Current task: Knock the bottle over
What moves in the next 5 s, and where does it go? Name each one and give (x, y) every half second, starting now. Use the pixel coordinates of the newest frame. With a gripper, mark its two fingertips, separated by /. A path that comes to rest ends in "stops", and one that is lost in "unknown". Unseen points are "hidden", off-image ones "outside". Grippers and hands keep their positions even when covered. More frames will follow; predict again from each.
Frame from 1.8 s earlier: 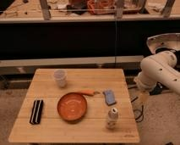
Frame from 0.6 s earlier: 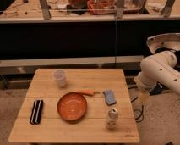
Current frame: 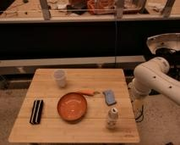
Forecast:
small white bottle: (112, 118) (112, 118) (112, 118) (112, 118) (110, 119) (108, 119) (104, 120) (102, 121) (101, 122) (99, 122) (99, 122)
robot's right gripper: (135, 110)/(129, 89) (131, 115)/(124, 94) (128, 117)/(121, 96) (125, 118)/(117, 97) (120, 116)/(114, 102) (113, 111)/(112, 109) (103, 111)/(102, 110) (98, 112)/(98, 111) (95, 113)/(94, 112) (90, 112)/(89, 111) (88, 111)/(87, 110)

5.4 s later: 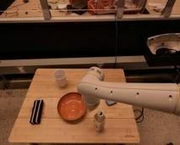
robot's right gripper: (89, 111)/(89, 110) (90, 111)/(89, 110) (91, 112)/(90, 110) (91, 112)/(91, 111) (92, 113)/(91, 112) (92, 114)/(91, 112) stops

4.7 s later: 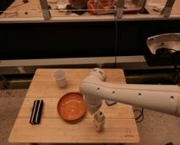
robot's right gripper: (91, 114)/(90, 113) (91, 114)/(90, 113) (91, 114)/(90, 113) (92, 113)/(91, 112) (93, 113)/(92, 112) (93, 113)/(92, 112) (94, 113)/(93, 112) (94, 113)/(93, 112) stops

